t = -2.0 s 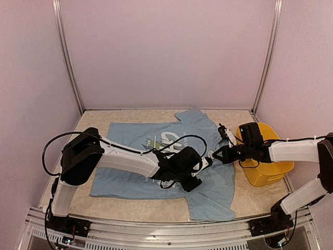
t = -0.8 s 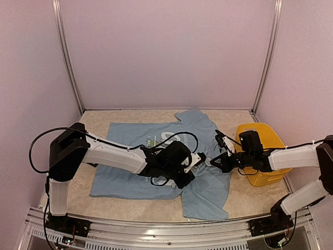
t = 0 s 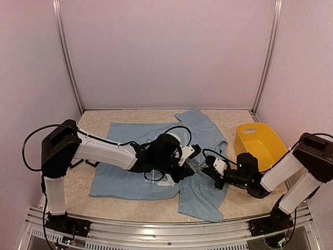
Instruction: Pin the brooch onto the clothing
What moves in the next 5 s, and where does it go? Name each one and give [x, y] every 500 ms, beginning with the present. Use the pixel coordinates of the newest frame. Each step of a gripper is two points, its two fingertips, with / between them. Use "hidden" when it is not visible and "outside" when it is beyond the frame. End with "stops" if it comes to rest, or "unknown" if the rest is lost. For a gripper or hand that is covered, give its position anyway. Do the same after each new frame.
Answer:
round brooch: [200, 168] [198, 174] [195, 178] [195, 176] [196, 171] [195, 174] [196, 176] stops
robot's left gripper: [193, 174]/[193, 174] [193, 173]/[193, 173] [190, 173]/[192, 175] [181, 170]/[184, 176] [188, 175]/[191, 183] [189, 179]/[189, 179] [190, 177]/[190, 177] [190, 177]/[191, 179] [185, 175]/[188, 182] [186, 169]/[188, 175] [190, 174]/[191, 178]
robot's right gripper: [202, 171]/[202, 170] [199, 176]/[199, 175] [198, 179]/[198, 178] [199, 176]/[199, 176] [199, 174]/[199, 173] [198, 176]/[198, 176] stops

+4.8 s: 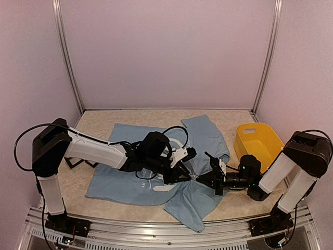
robot's left gripper: [189, 174]/[190, 179] [191, 178]/[191, 178] [190, 178]/[190, 178] [190, 175]/[190, 175] [188, 175]/[188, 175] [187, 176]/[187, 177] [187, 176]/[187, 177] [186, 176]/[186, 176] [186, 174]/[186, 174] [186, 173]/[186, 173] [192, 185]/[191, 195]
robot's right gripper: [197, 179]/[197, 178] [197, 178]/[197, 178] [198, 179]/[200, 172] [200, 184]/[200, 183] [199, 182]/[199, 181] [194, 184]/[197, 169] [190, 179]/[191, 173] [188, 176]/[189, 172] [188, 173]/[189, 170] [190, 173]/[192, 169] [201, 166]/[208, 160]

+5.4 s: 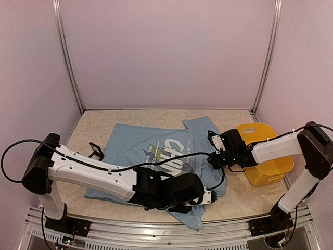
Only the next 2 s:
light blue printed T-shirt: [164, 167] [168, 162] [170, 158] [170, 159] [170, 164]
robot's left gripper: [189, 186]/[189, 201] [130, 168]/[140, 173] [127, 165]/[137, 167] [123, 166]/[134, 168] [115, 165]/[127, 169]
robot's right gripper: [208, 160]/[212, 158] [208, 143]/[212, 142] [203, 147]/[204, 147] [212, 208]/[213, 208] [230, 214]/[231, 214]

